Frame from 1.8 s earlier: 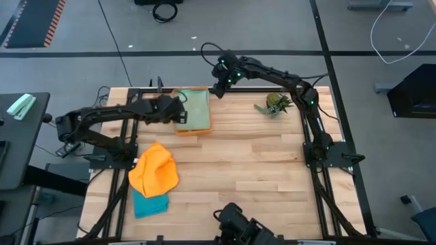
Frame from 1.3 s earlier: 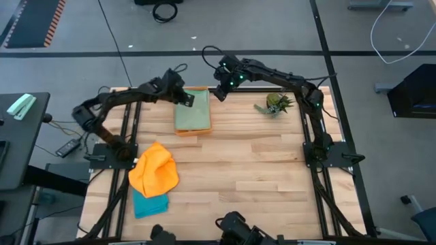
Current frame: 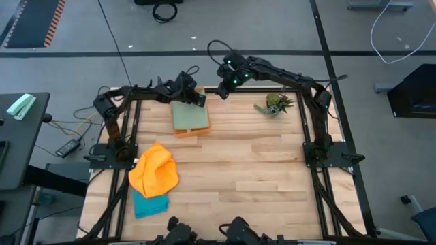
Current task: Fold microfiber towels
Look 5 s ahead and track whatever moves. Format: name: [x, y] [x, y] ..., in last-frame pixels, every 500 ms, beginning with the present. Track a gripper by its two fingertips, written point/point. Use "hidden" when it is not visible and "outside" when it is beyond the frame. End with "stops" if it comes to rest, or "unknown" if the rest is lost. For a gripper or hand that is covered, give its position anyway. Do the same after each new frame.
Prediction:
orange microfiber towel: [154, 171] [154, 171] [154, 171] [154, 171] [154, 171] [160, 166] [177, 159] [195, 159] [213, 159] [223, 159] [223, 159]
robot's left gripper: [201, 99]/[201, 99] [190, 102]/[191, 103] [162, 138]/[164, 144] [155, 139]/[156, 146] [156, 142]/[156, 147] [157, 140]/[157, 141] [211, 134]/[211, 134] [211, 168]/[211, 168] stops
robot's right gripper: [216, 94]/[216, 94] [231, 98]/[231, 98] [242, 138]/[242, 138] [263, 171]/[263, 171] [264, 170]/[264, 170] [260, 160]/[260, 160] [262, 152]/[262, 152] [264, 156]/[264, 154] [246, 161]/[248, 150] [242, 156]/[244, 146] [239, 158]/[241, 149]

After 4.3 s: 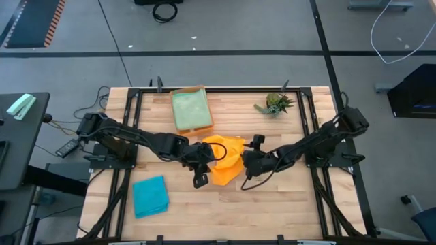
robot's right gripper: [241, 154]/[244, 145] [242, 156]/[244, 146] [232, 155]/[236, 146] [234, 157]/[236, 149] [237, 153]/[237, 146] [232, 154]/[231, 147] [225, 149]/[225, 144] [225, 149]/[224, 147] [226, 152]/[226, 145] [228, 150]/[228, 145] [226, 144]/[226, 142]

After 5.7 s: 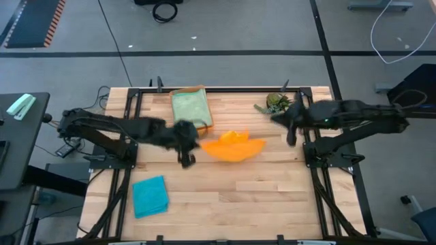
orange microfiber towel: [232, 147] [199, 140] [200, 141] [200, 143] [199, 144] [198, 144] [221, 149] [234, 132] [234, 141] [235, 168] [236, 186]
robot's left gripper: [200, 146]/[200, 147] [199, 122]/[199, 122] [202, 135]/[203, 135] [197, 136]/[197, 136] [196, 132]/[196, 132] [195, 125]/[196, 126] [202, 127]/[202, 127] [218, 99]/[218, 99] [206, 149]/[206, 149] [201, 195]/[201, 195] [201, 191]/[201, 192]
robot's right gripper: [270, 122]/[270, 120] [257, 135]/[257, 133] [225, 159]/[226, 156] [210, 157]/[213, 150] [209, 150]/[212, 142] [208, 144]/[208, 141] [229, 155]/[229, 155] [269, 107]/[269, 107] [264, 143]/[264, 143] [249, 215]/[249, 214] [262, 227]/[260, 219]

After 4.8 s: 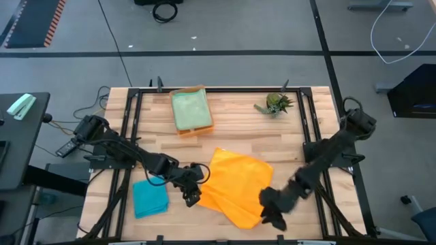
orange microfiber towel: [236, 186] [236, 186] [236, 186] [236, 186] [238, 185] [241, 182] [240, 178] [241, 176] stops
robot's left gripper: [201, 193]/[201, 194] [204, 185]/[204, 185] [204, 186]/[204, 186] [204, 186]/[204, 186] [206, 183]/[206, 184] [212, 173]/[212, 174] [212, 156]/[212, 157] [213, 152]/[214, 154] [214, 166]/[215, 170] [214, 188]/[214, 188] [213, 189]/[213, 189]
robot's right gripper: [261, 222]/[261, 216] [256, 237]/[252, 229] [251, 230]/[247, 223] [249, 224]/[247, 219] [253, 219]/[253, 219] [263, 200]/[263, 200] [268, 173]/[268, 173] [270, 169]/[270, 169] [269, 167]/[269, 167] [269, 167]/[269, 167] [273, 169]/[274, 169]

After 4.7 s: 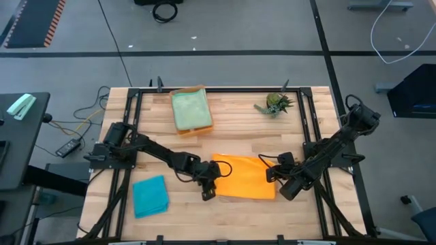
orange microfiber towel: [244, 177] [245, 177] [230, 185] [229, 184] [224, 181] [220, 176] [218, 173] stops
robot's left gripper: [213, 189]/[213, 189] [213, 189]/[213, 189] [197, 193]/[197, 193] [195, 187]/[195, 187] [192, 169]/[192, 170] [204, 168]/[205, 168] [205, 179]/[205, 179] stops
robot's right gripper: [272, 168]/[272, 168] [272, 171]/[277, 170] [262, 167]/[267, 164] [245, 170]/[245, 170] [249, 178]/[249, 178] [246, 177]/[247, 177] [245, 178]/[247, 177] [242, 181]/[246, 179] [242, 184]/[246, 182] [243, 182]/[244, 182] [248, 183]/[248, 183]

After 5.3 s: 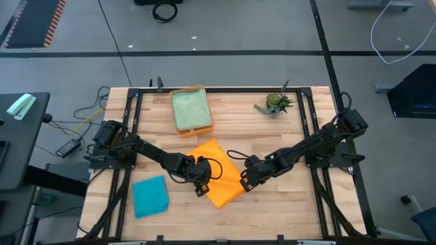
orange microfiber towel: [217, 174] [217, 174] [216, 174] [215, 174] [215, 174] [214, 175] [215, 176] [212, 179] stops
robot's left gripper: [203, 178]/[204, 179] [203, 178]/[204, 178] [203, 178]/[204, 178] [202, 177]/[202, 178] [212, 191]/[212, 192] [215, 206]/[215, 206] [209, 211]/[209, 212] [203, 219]/[203, 219] [192, 187]/[193, 188] [186, 154]/[190, 156] [187, 153]/[194, 156]
robot's right gripper: [248, 183]/[249, 183] [245, 182]/[247, 180] [244, 185]/[244, 185] [246, 190]/[246, 190] [244, 190]/[244, 190] [243, 191]/[243, 191] [246, 196]/[246, 196] [246, 196]/[246, 196] [230, 165]/[231, 165] [224, 150]/[229, 146] [222, 151]/[228, 147]

